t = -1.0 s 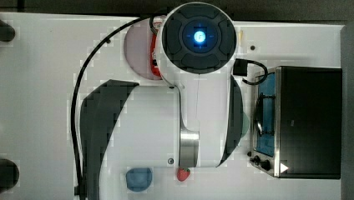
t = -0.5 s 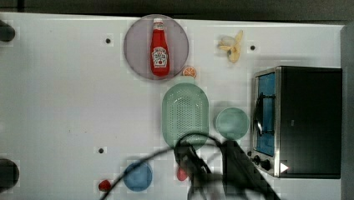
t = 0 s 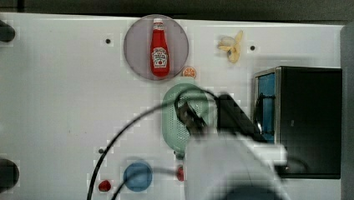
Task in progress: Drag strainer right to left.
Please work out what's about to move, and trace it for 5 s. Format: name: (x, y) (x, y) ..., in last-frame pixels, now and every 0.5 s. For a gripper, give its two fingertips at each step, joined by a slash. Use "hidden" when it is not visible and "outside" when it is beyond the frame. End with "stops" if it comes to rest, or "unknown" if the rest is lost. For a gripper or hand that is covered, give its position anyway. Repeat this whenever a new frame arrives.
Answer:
green oval strainer: (185, 116) (185, 116) (185, 116) (185, 116) (185, 116) (176, 115) (156, 117) (139, 116) (130, 117) (111, 114) (93, 114)
gripper: (215, 148)/(190, 115) (194, 130)/(181, 106) (184, 132)/(178, 108) (175, 127)/(172, 105) (175, 129)/(173, 108) (163, 130)/(161, 108) (141, 130)/(140, 108) (123, 128)/(121, 106) (114, 130)/(114, 108) (97, 126)/(97, 104) (78, 131)/(77, 109)

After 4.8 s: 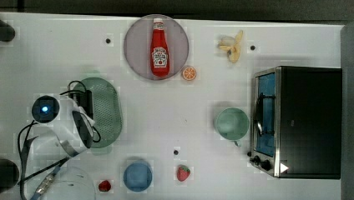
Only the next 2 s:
green oval strainer: (97, 112) (87, 116) (77, 119) stops
gripper: (83, 125)/(82, 103) (70, 132)/(69, 110) (64, 133)/(62, 110) (72, 135)/(71, 113) (78, 122)/(68, 98)

